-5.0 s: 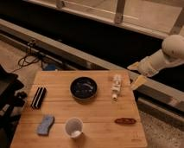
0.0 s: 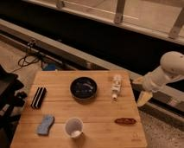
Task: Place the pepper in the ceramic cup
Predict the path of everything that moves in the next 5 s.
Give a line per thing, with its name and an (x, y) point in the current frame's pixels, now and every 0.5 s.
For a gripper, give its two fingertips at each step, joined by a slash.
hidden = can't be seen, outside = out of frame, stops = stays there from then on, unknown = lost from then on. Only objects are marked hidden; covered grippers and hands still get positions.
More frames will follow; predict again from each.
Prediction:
robot's right gripper: (137, 105)/(132, 85) (137, 106)/(132, 85) (134, 106)/(128, 86) (131, 107)/(125, 87) (131, 112)/(123, 91) (132, 120)/(124, 99) (131, 121)/(123, 101) (129, 120)/(121, 100) (128, 119)/(120, 99) (129, 121)/(121, 101) (128, 130)/(121, 111)

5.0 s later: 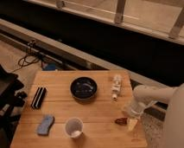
dark red pepper: (125, 121) (120, 121) (114, 121) (108, 121) (103, 120) (97, 120) (91, 120) (86, 120) (80, 119) (74, 119) (68, 119)
robot's right gripper: (128, 130)/(121, 111) (127, 128)/(123, 116) (126, 124)/(125, 119) (125, 123)/(123, 118) (122, 120)/(120, 114) (117, 114)/(114, 108) (106, 107)/(103, 103) (97, 104)/(93, 99) (85, 105)/(80, 101) (80, 110)/(75, 106) (75, 117)/(69, 113)

